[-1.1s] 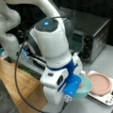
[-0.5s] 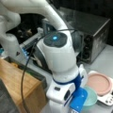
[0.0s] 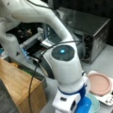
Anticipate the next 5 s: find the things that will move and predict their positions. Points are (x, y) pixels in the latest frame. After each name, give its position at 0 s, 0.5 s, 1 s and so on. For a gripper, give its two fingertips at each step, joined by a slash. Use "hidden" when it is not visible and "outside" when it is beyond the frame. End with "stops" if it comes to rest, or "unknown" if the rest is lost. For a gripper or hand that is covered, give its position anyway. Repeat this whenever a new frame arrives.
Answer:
mint green bowl: (85, 106) (85, 106) (80, 109) stops
gripper: outside/(79, 111) outside/(79, 111) outside outside/(80, 108) outside/(81, 107) outside/(82, 106) outside/(83, 104) outside/(83, 102) outside/(84, 102) outside/(83, 100) outside/(82, 99)

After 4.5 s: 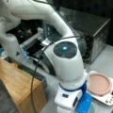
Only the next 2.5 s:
gripper: outside/(83, 100) outside/(82, 99) outside/(82, 98) (73, 102)/(83, 87) (72, 82)/(84, 69) (66, 66)/(77, 56)

